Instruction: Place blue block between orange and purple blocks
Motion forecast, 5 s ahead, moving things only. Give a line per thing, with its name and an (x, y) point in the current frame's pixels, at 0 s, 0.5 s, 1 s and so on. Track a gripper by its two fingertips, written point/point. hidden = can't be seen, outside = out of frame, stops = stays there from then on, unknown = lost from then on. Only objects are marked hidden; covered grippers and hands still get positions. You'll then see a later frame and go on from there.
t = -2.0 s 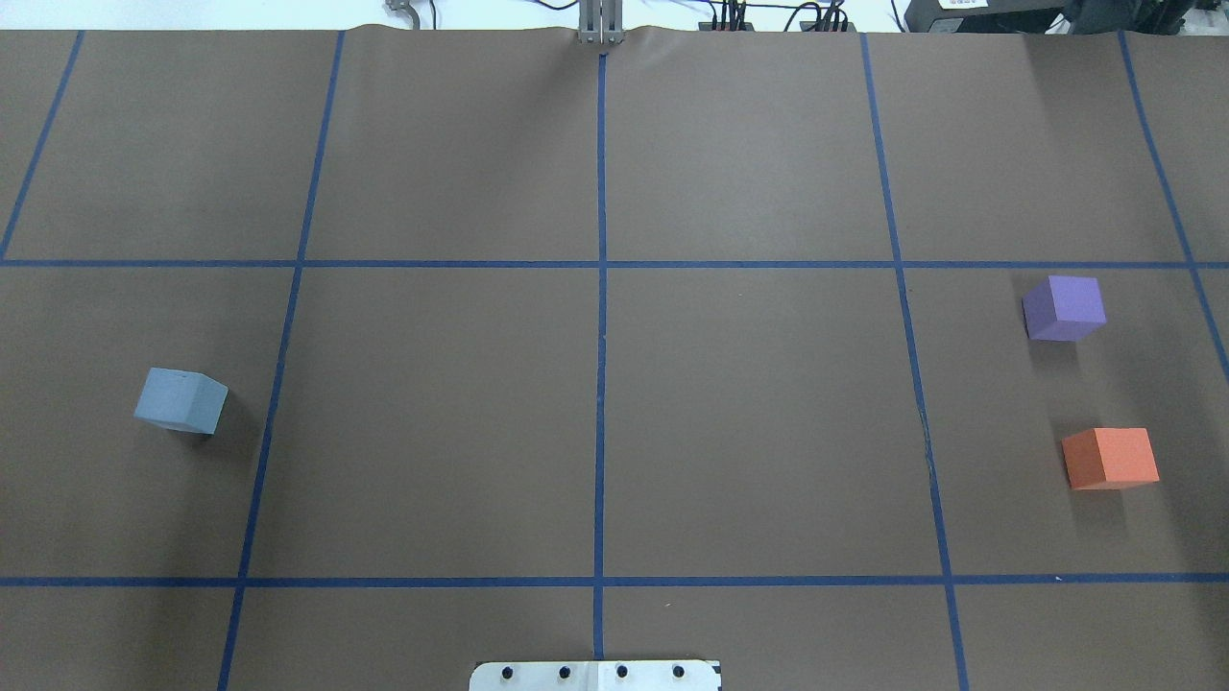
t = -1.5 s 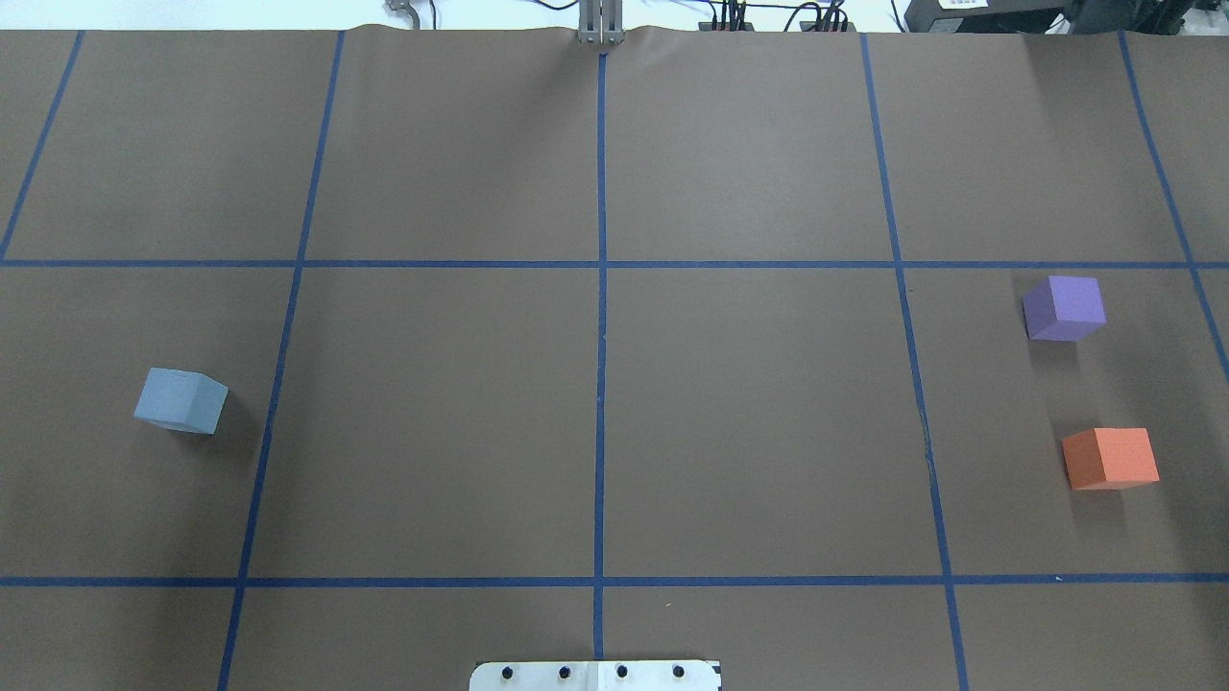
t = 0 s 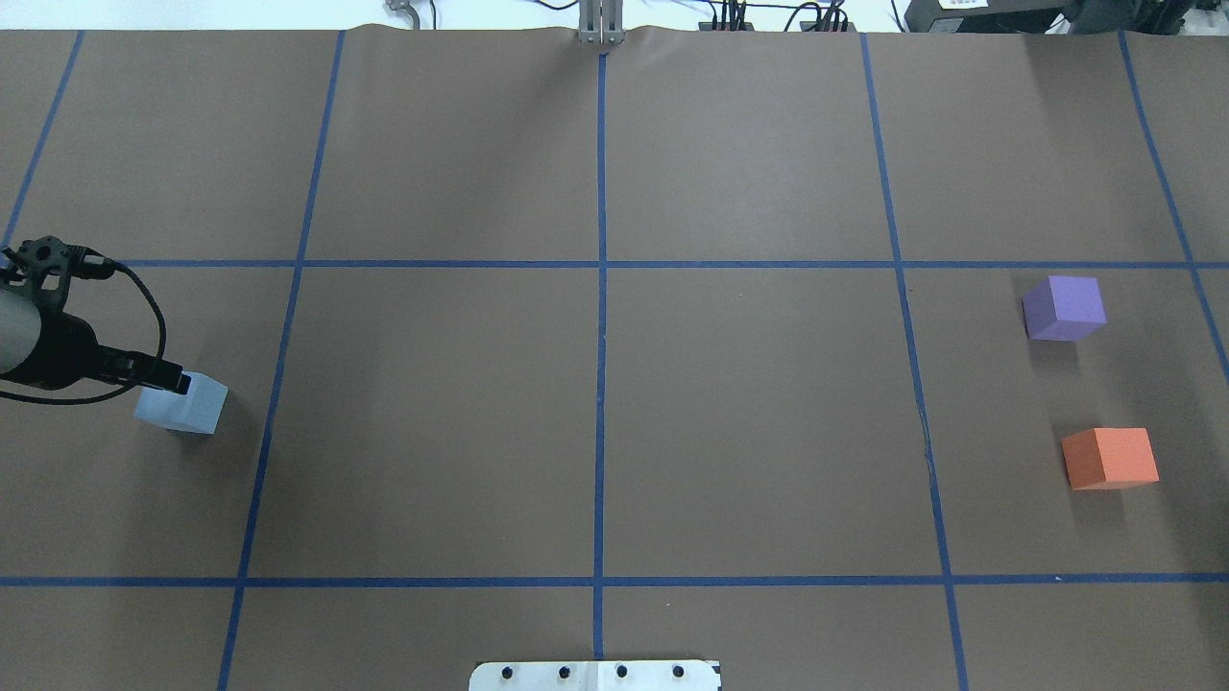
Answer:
light blue block: (181, 401) (181, 401) (181, 401) (261, 395) (445, 381) (594, 371) (613, 372) stops
robot's left gripper: (127, 377)/(191, 387) (155, 398)/(220, 407) (170, 408)/(222, 417) (229, 386)/(274, 392) (427, 375)/(475, 375) (581, 385)/(628, 382) (580, 375)/(649, 373) (531, 307)/(605, 318) (295, 197)/(366, 223) (2, 206)/(83, 225) outside
robot's right gripper: outside outside outside outside outside outside outside outside (1057, 255)/(1108, 245) (728, 329)/(806, 323) (582, 393)/(665, 384)

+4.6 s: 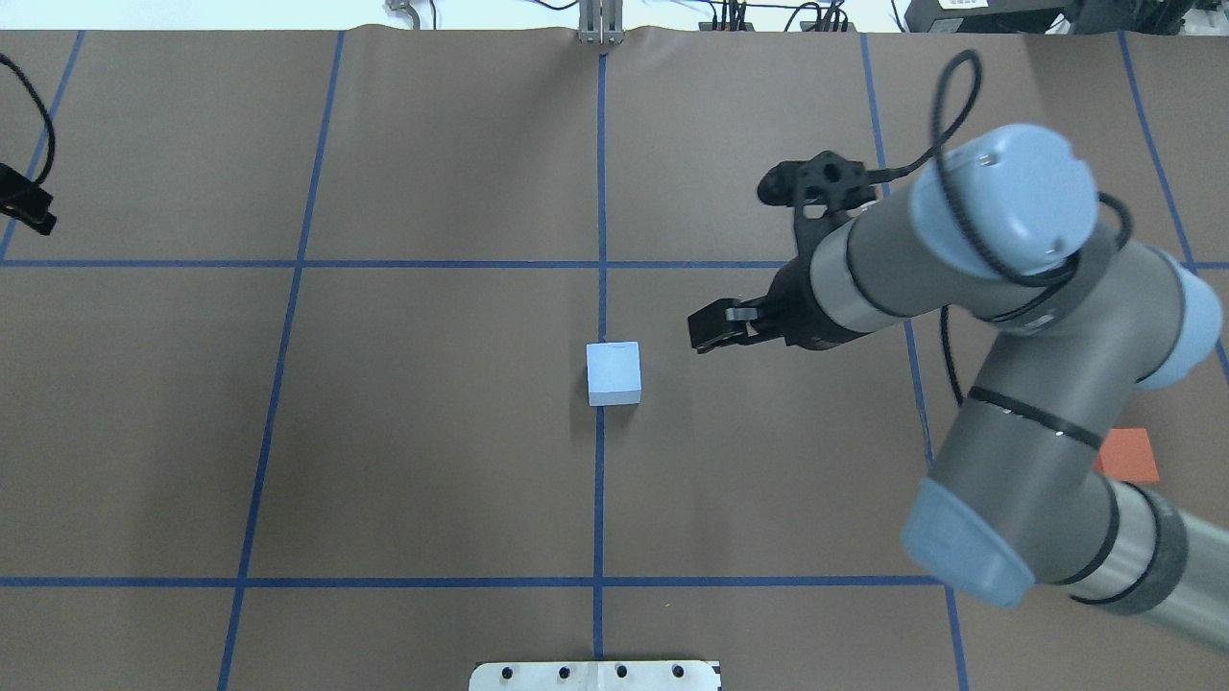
light blue block: (613, 372) (613, 372) hidden (613, 372) (614, 373) (624, 364) (707, 298) (919, 294) (1089, 316) (1117, 341) (1104, 353)
robot's left gripper: outside/(46, 228) outside outside outside outside outside outside outside outside stops
robot's right gripper: (699, 343)/(780, 336) (573, 394)/(655, 385) (563, 381)/(639, 367) (574, 373)/(646, 356) (575, 372)/(642, 359) (590, 365)/(636, 357) (670, 292)/(723, 285) (890, 263)/(942, 249) (1060, 324)/(1108, 317) (1080, 341)/(1125, 340) (1069, 354)/(1113, 353)

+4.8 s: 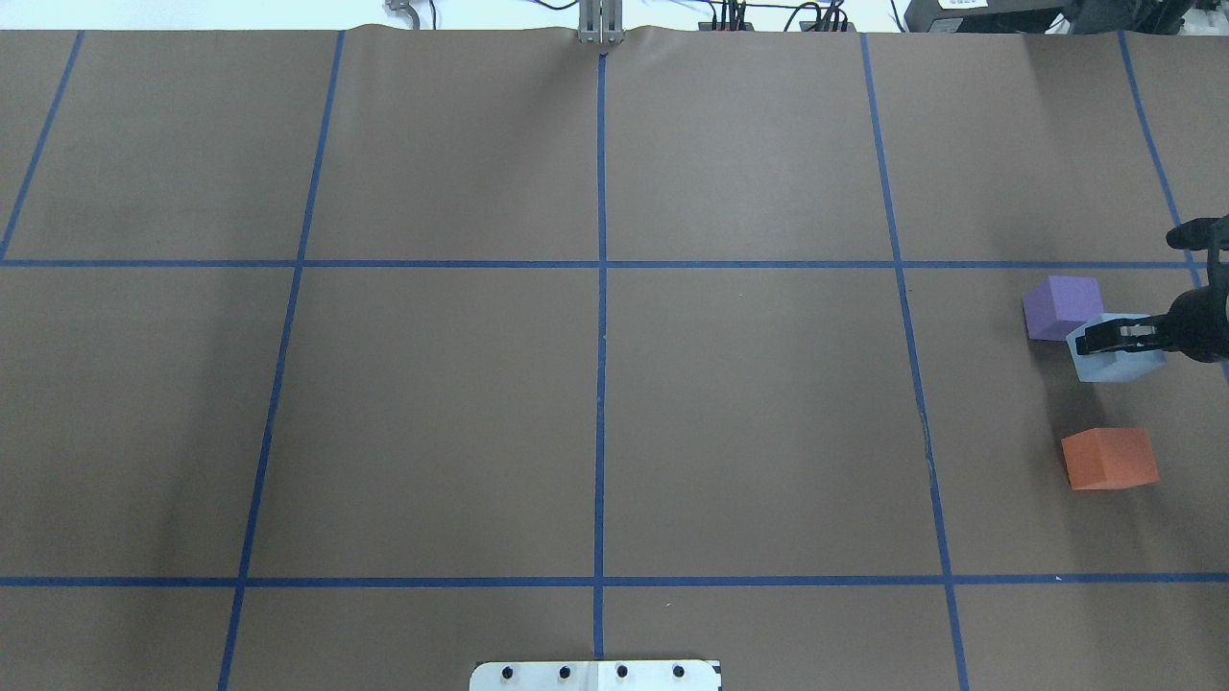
light blue block: (1116, 347) (1091, 360) (1081, 376) stops
robot's right gripper: (1076, 348)/(1121, 347) (1060, 357)/(1107, 355) (1057, 352)/(1124, 346) (1196, 316)/outside outside outside stops

